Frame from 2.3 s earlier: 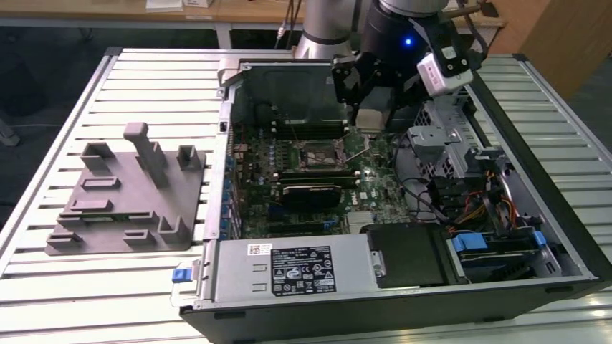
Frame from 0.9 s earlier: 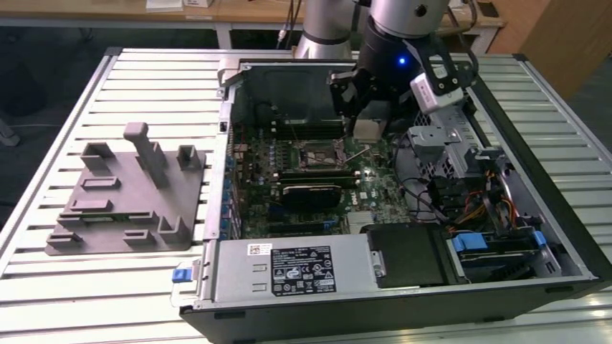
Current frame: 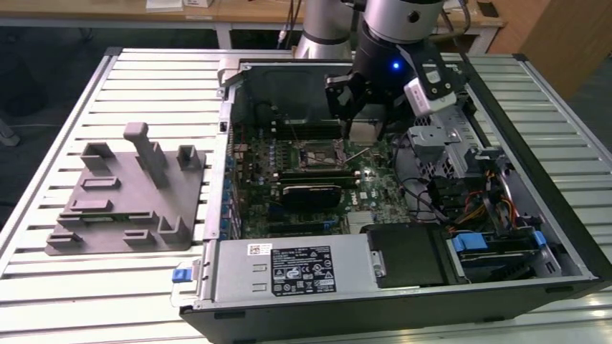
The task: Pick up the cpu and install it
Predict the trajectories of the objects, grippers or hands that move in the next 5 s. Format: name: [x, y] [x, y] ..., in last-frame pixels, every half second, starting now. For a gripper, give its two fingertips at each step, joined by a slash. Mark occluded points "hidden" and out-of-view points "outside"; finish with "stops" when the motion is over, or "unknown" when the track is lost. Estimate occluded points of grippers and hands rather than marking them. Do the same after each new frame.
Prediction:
silver square CPU: [362, 133] [358, 135] [353, 138] [349, 138] [345, 138] [342, 136] [340, 134] [337, 134] [332, 135] stops
gripper: [374, 142]/[346, 141] [368, 144]/[341, 143] [363, 147]/[336, 146] [360, 148]/[333, 147] [356, 147]/[329, 146] [353, 144]/[327, 143] [351, 141]/[325, 141] [348, 141]/[323, 141] [343, 142]/[318, 142] stops

